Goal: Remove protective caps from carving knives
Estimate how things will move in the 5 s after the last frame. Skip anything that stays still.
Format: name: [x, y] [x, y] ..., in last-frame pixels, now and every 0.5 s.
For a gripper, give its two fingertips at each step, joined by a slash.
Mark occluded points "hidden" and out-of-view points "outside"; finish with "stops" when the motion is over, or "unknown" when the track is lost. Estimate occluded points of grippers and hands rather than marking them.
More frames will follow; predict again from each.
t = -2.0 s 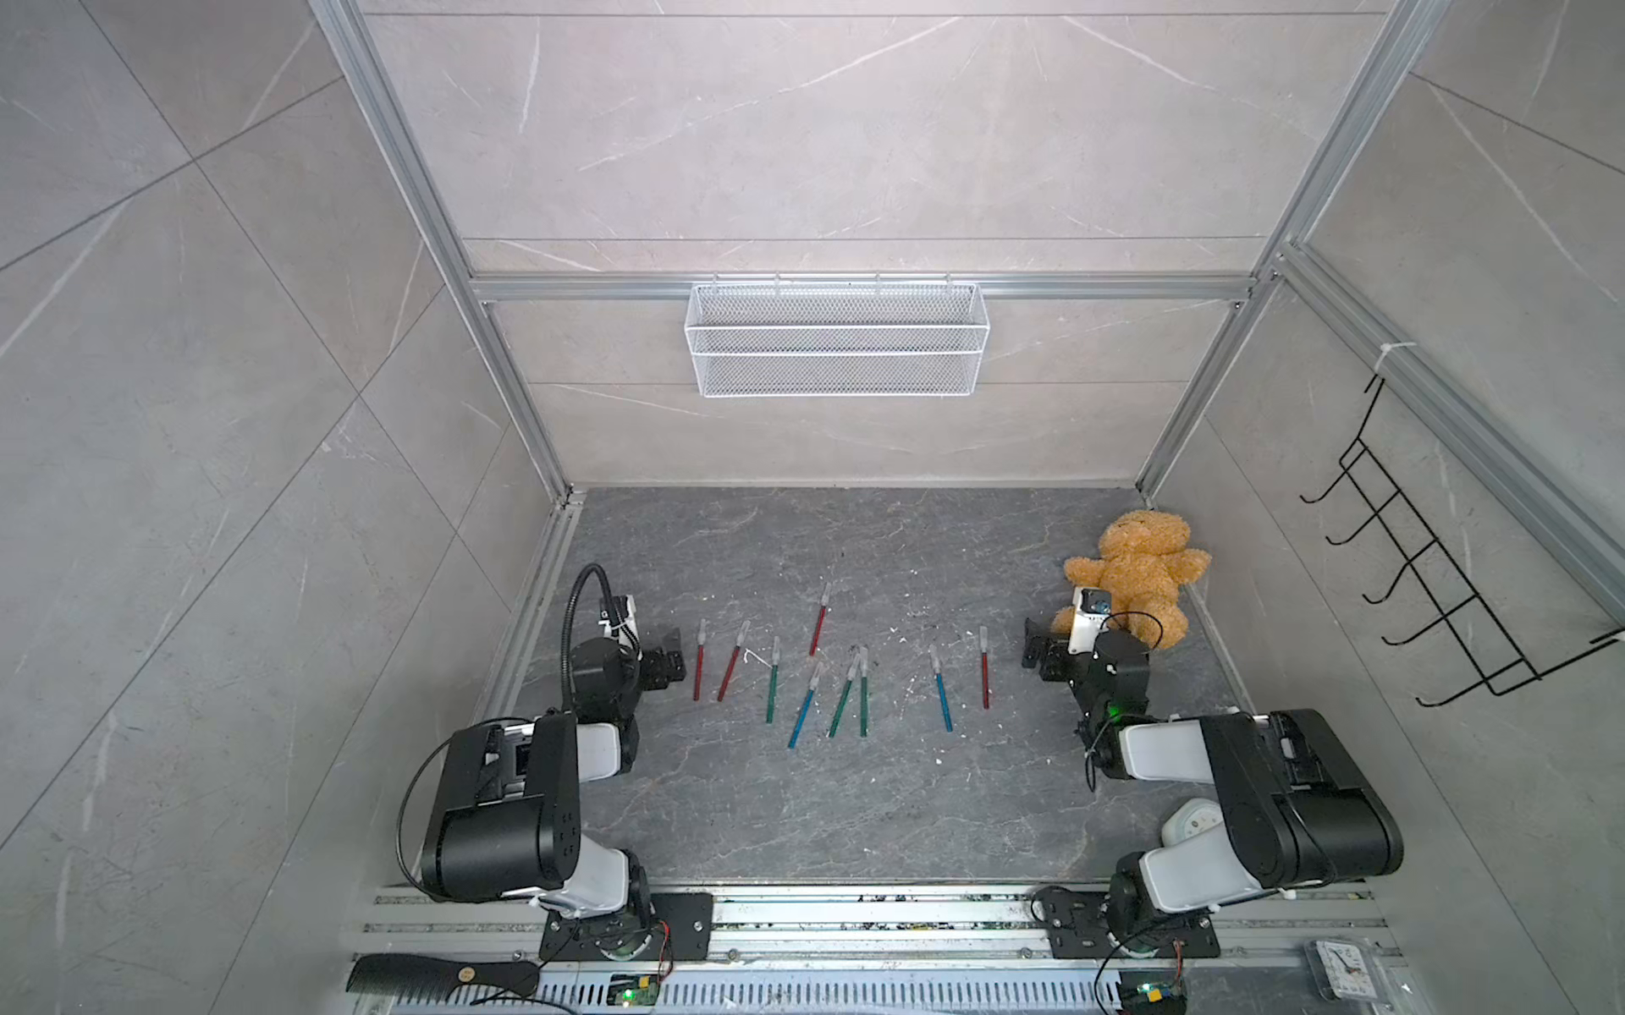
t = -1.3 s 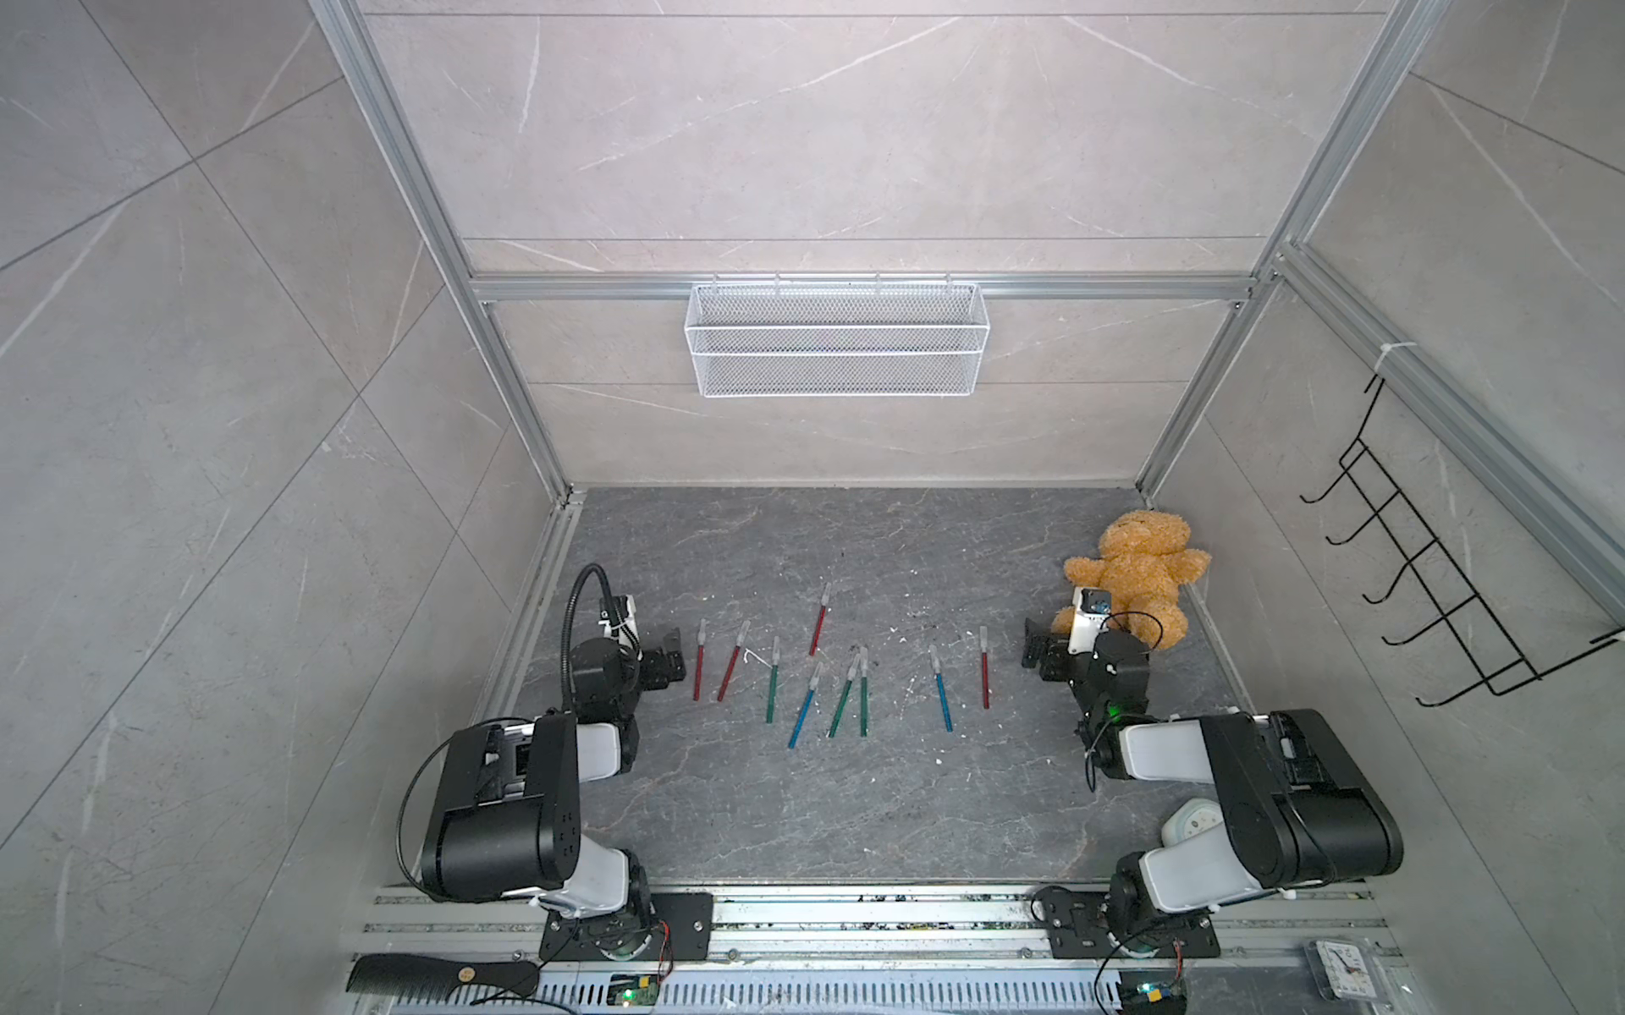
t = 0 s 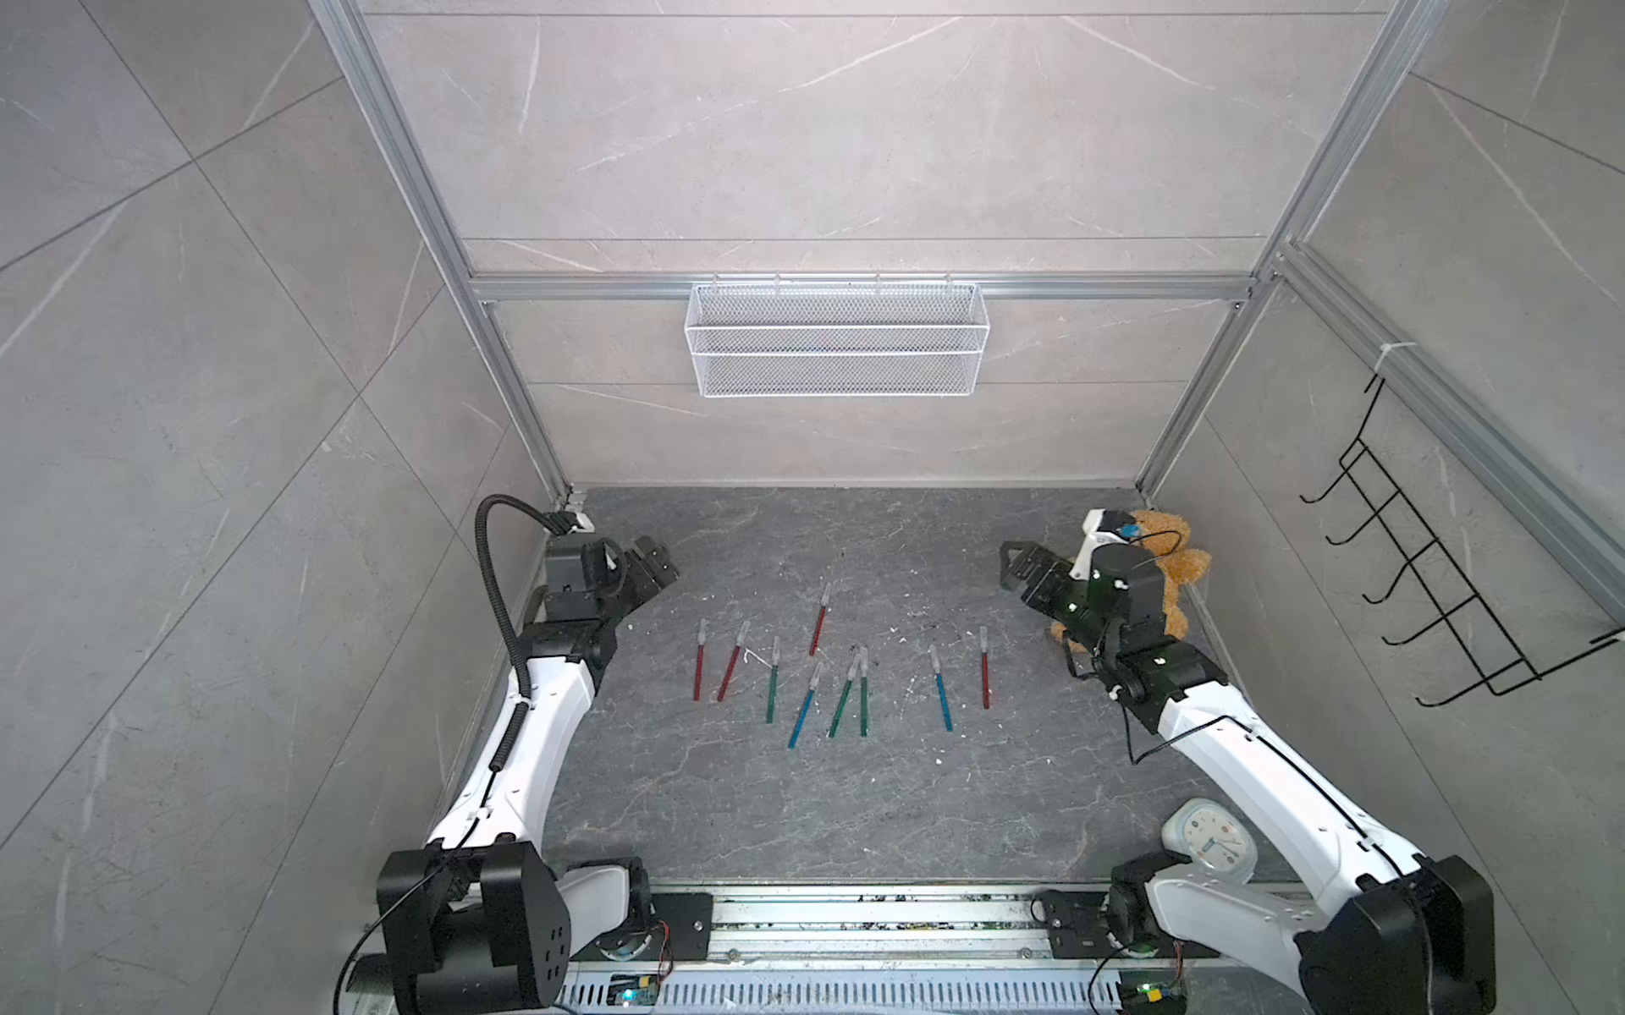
red carving knife: [698, 667] [698, 667] [698, 667] [698, 667] [698, 667] [698, 667] [698, 667] [704, 672] [763, 688] [790, 680] hidden
robot's left gripper: [615, 583]/[666, 548] [650, 649]/[700, 618] [669, 681]/[712, 663] [678, 684]/[708, 675] [687, 683]/[706, 678] [695, 680]/[705, 677] [699, 679]/[702, 678] [693, 674]/[697, 673] [764, 706]/[767, 707] [780, 705]/[782, 706] [781, 706]/[784, 707]
robot's right gripper: [1006, 546]/[1056, 573] [907, 634]/[971, 629] [894, 648]/[958, 636] [889, 654]/[953, 639] [883, 659]/[947, 642] [883, 660]/[947, 642] [882, 662]/[947, 642] [870, 663]/[932, 643] [844, 611]/[885, 617] [806, 628]/[827, 640] [795, 629]/[808, 637]

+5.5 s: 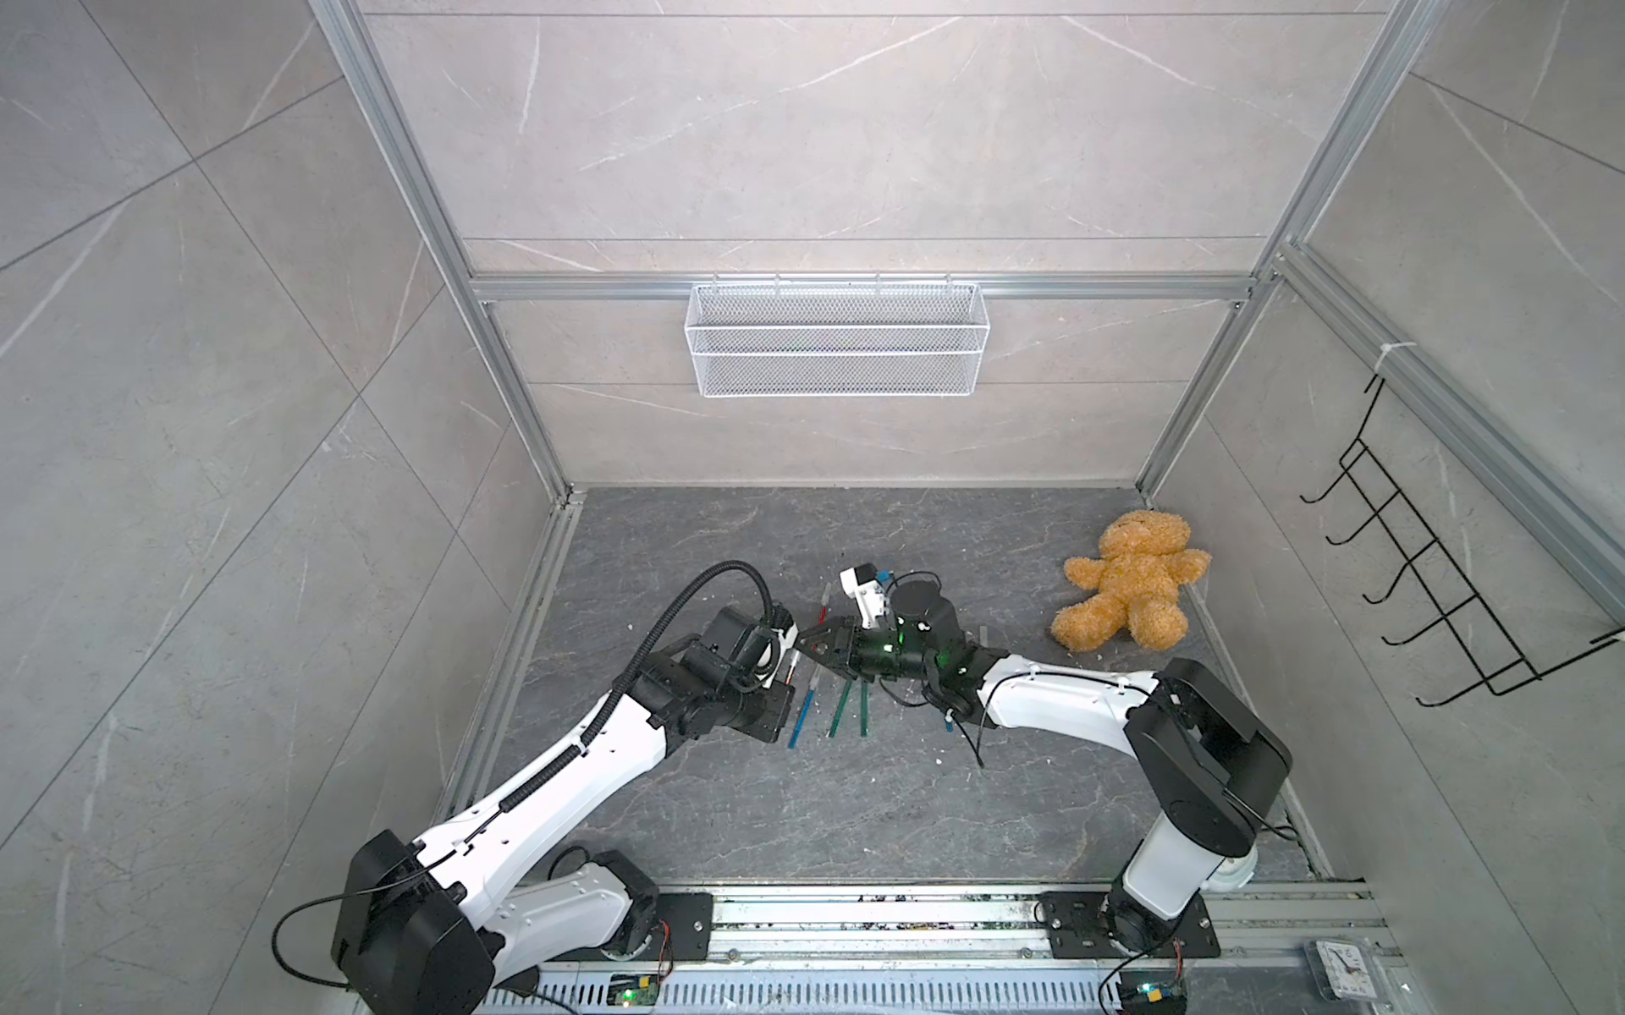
robot's left gripper: [780, 706]/[783, 707] [780, 706]/[783, 707] [781, 708]/[784, 709] [780, 706]/[782, 708] [711, 661]/[714, 661] [687, 616]/[690, 616] [691, 620]/[694, 620] [693, 625]/[696, 625] [691, 623]/[697, 623] [684, 621]/[701, 622] [651, 582]/[715, 573]
robot's right gripper: [791, 641]/[799, 646] [793, 641]/[797, 643] [797, 630]/[802, 632] [831, 583]/[836, 585] [870, 581]/[876, 582] [884, 608]/[890, 608] [888, 619]/[894, 619] [887, 622]/[894, 621] [888, 623]/[894, 622] [889, 622]/[895, 621] [907, 599]/[914, 599]

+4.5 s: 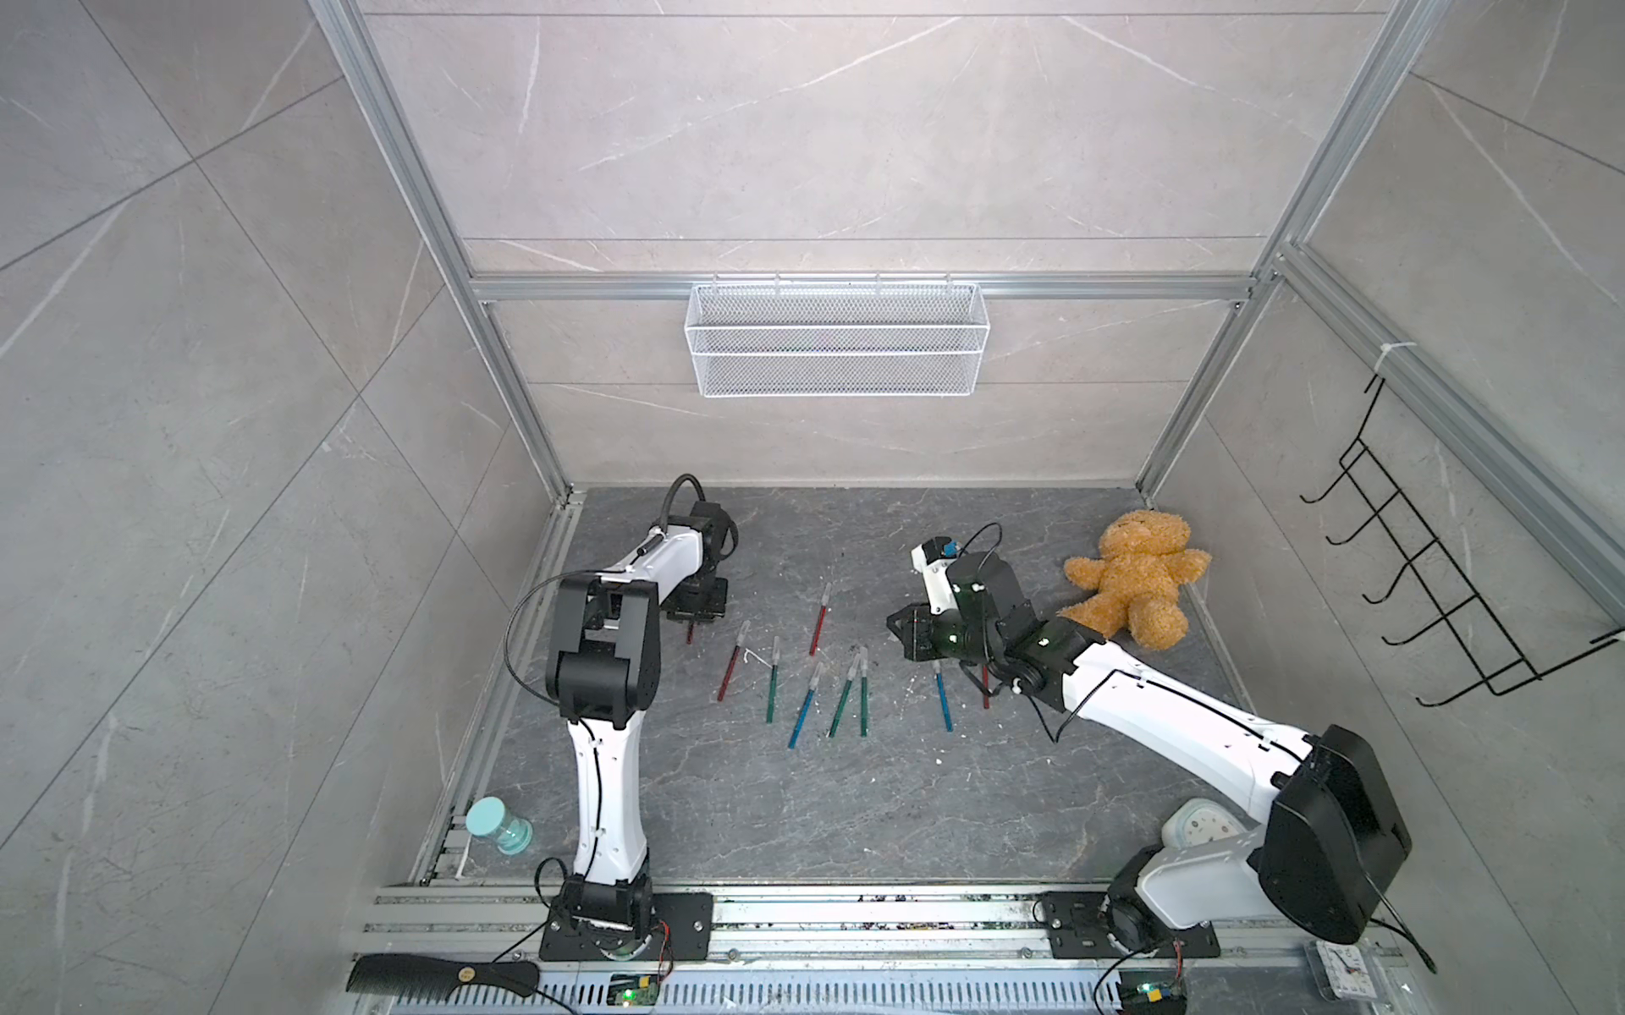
robot's left gripper: [684, 621]/[701, 622] [651, 582]/[715, 573] [652, 662]/[717, 642] [672, 667]/[735, 650] [676, 669]/[739, 653] [679, 669]/[743, 654] [680, 667]/[744, 652] [680, 667]/[744, 652] [689, 683]/[750, 672] [700, 684]/[745, 678] [709, 682]/[740, 679]
robot's right gripper: [889, 622]/[895, 621] [907, 599]/[914, 599] [946, 573]/[954, 573] [952, 575]/[960, 575] [948, 588]/[955, 588] [948, 593]/[955, 593] [942, 594]/[962, 594] [934, 581]/[973, 581] [910, 554]/[973, 558] [881, 627]/[934, 620] [866, 627]/[916, 616]

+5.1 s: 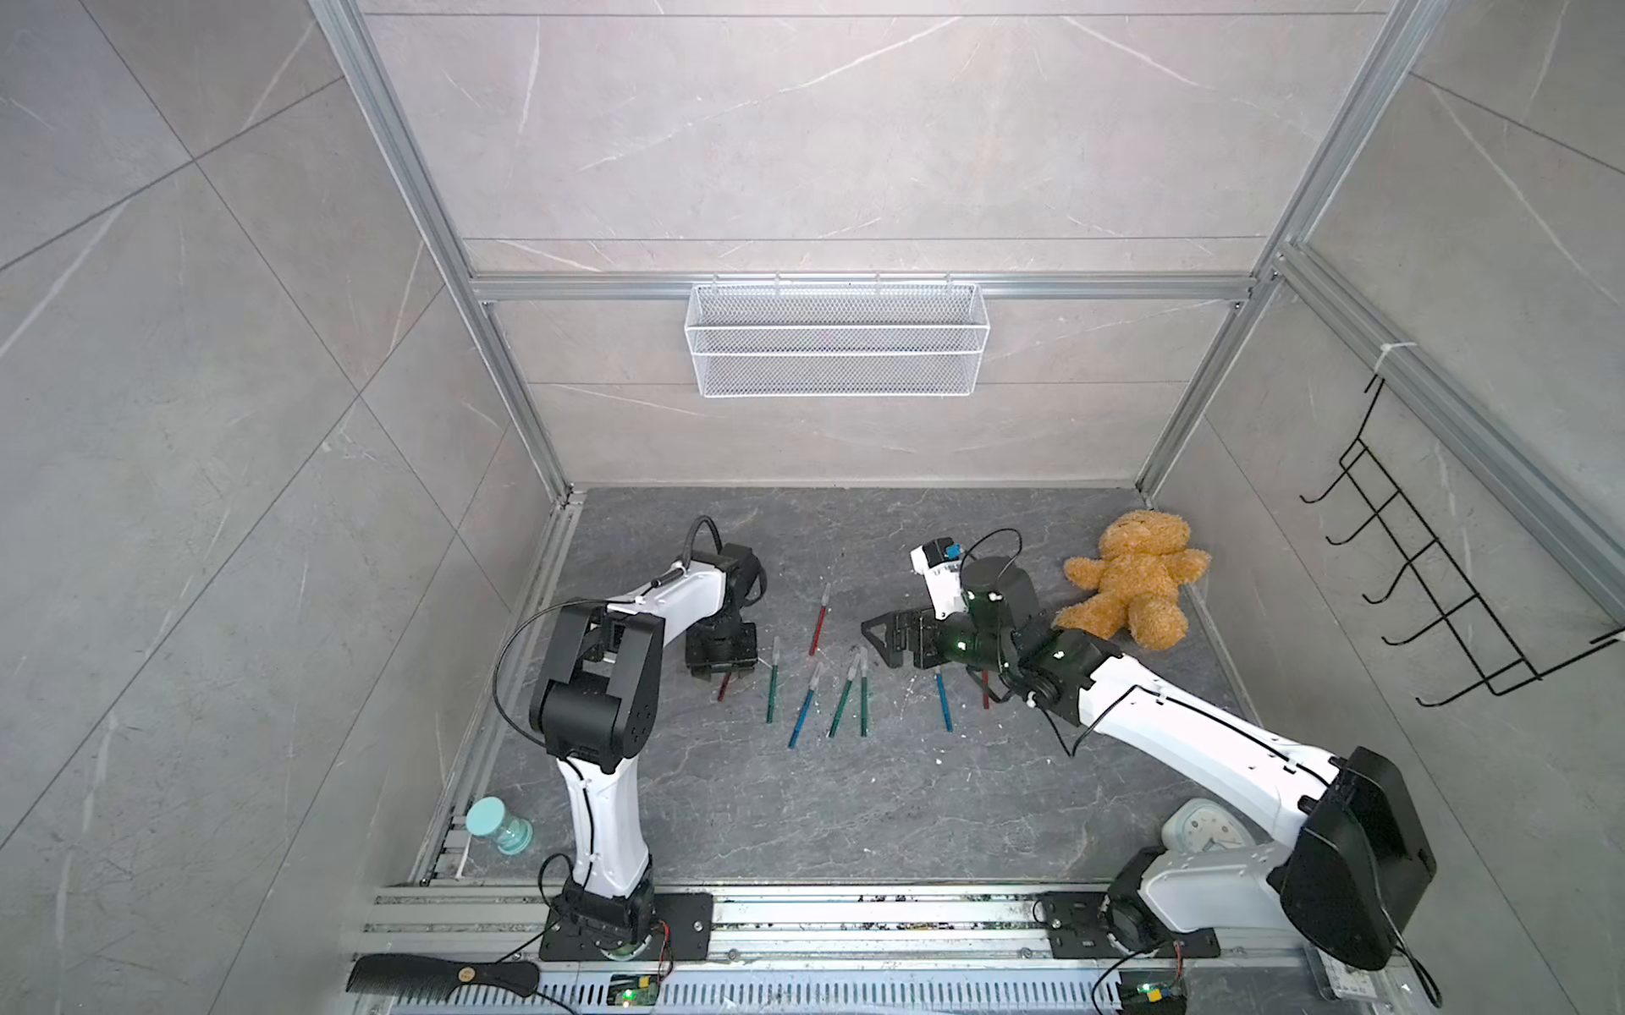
red carving knife: [729, 670] [729, 670] [730, 673] [726, 683] [762, 690] [793, 697] [802, 690] hidden hidden hidden hidden
robot's left gripper: [711, 679]/[740, 677] [725, 676]/[737, 675] [730, 676]/[733, 675] [724, 687]/[727, 687] [763, 692]/[766, 692] [791, 703]/[793, 704] [799, 705]/[802, 705] stops
robot's right gripper: [863, 628]/[914, 616] [862, 628]/[913, 615] [862, 632]/[914, 619] [859, 636]/[909, 623] [834, 623]/[878, 621] [826, 631]/[853, 640] [806, 642]/[827, 650] [808, 645]/[820, 650] [809, 644]/[814, 646] [811, 638]/[815, 640] [820, 622]/[824, 624]

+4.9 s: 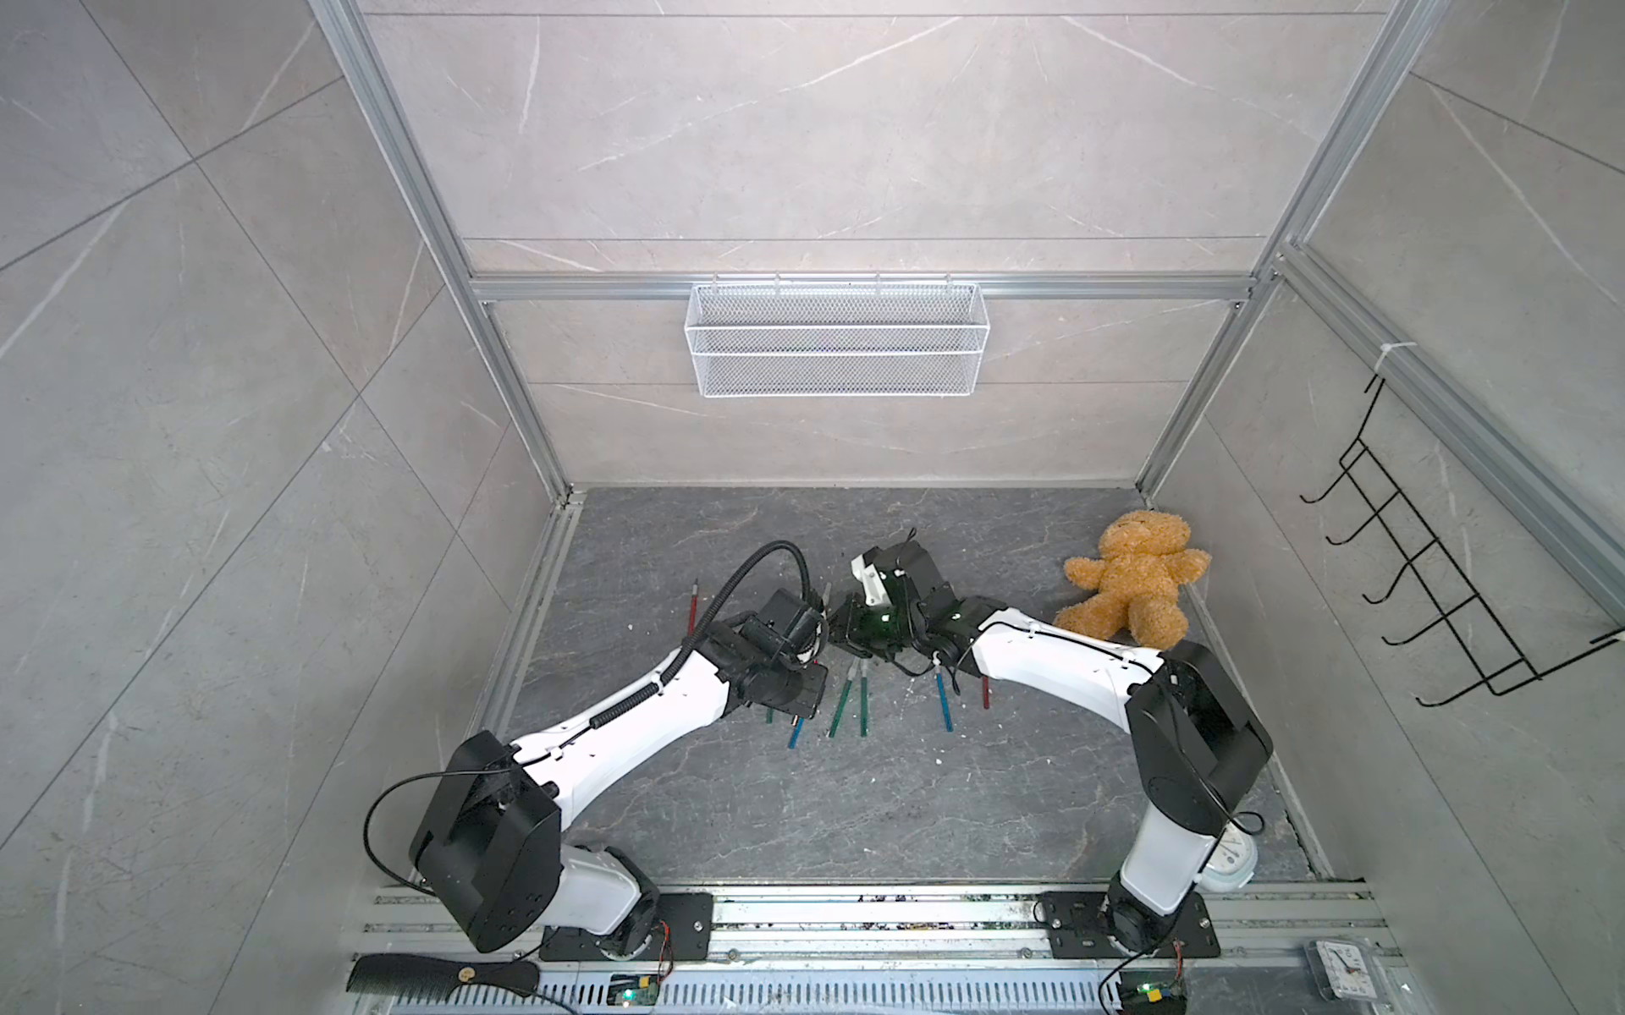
red carving knife: hidden [802, 700] [771, 668] [739, 635] [714, 610] stops
robot's left gripper: [806, 693]/[809, 694] [803, 705]/[806, 706] [752, 669]/[755, 670] [716, 615]/[719, 615] [713, 616]/[715, 616] [713, 615]/[715, 615] [708, 617]/[711, 617] [710, 618]/[713, 618] [705, 618]/[717, 618] [703, 608]/[720, 609] [680, 582]/[728, 579]
robot's right gripper: [818, 630]/[822, 632] [831, 600]/[835, 602] [888, 575]/[893, 577] [889, 641]/[893, 641] [881, 632]/[886, 632] [879, 633]/[884, 633] [876, 635]/[880, 635] [874, 637]/[878, 637] [873, 638]/[878, 637] [873, 639]/[877, 639] [883, 624]/[888, 624]

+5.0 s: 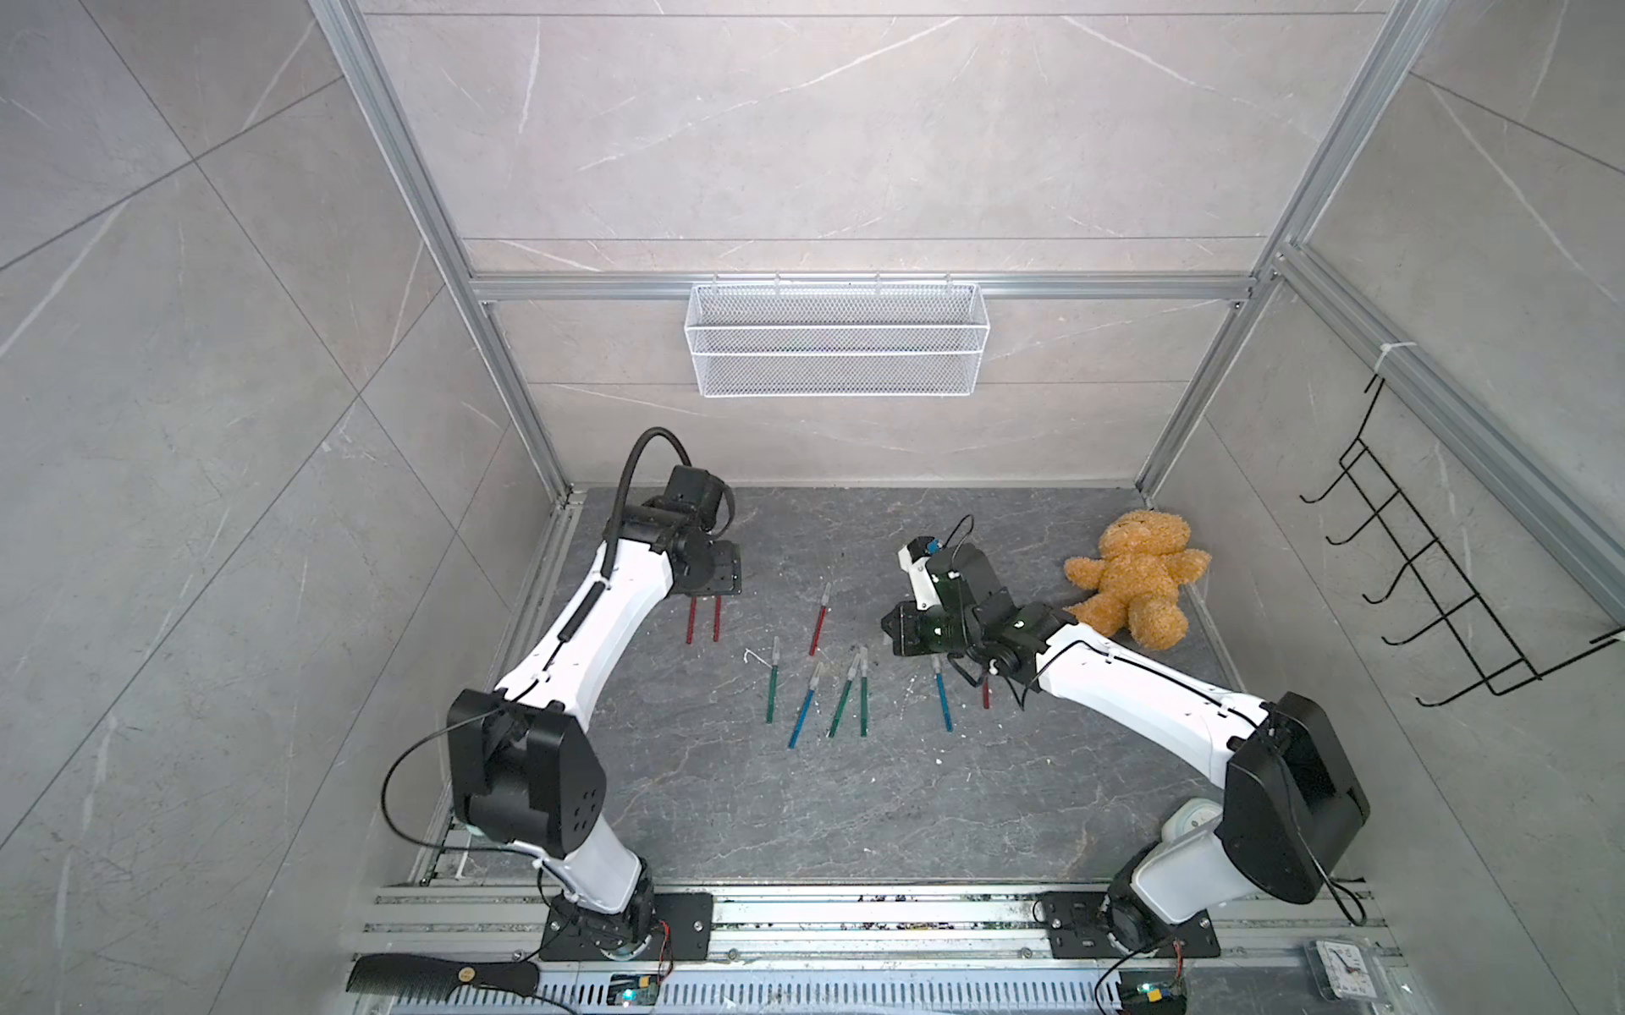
robot's left gripper: [680, 582]/[728, 579] [662, 647]/[729, 636] [681, 648]/[748, 647] [681, 646]/[750, 648] [683, 647]/[752, 650] [683, 649]/[751, 654] [684, 648]/[752, 654] [684, 650]/[752, 655] [685, 650]/[752, 656] [702, 662]/[767, 666] [715, 684]/[776, 680]
robot's right gripper: [883, 624]/[888, 624] [920, 609]/[925, 609] [961, 578]/[967, 578] [964, 577]/[970, 576] [960, 586]/[965, 586] [962, 592]/[966, 592] [962, 592]/[967, 592] [957, 591]/[971, 591] [955, 571]/[978, 571] [921, 552]/[976, 554] [899, 598]/[949, 604]

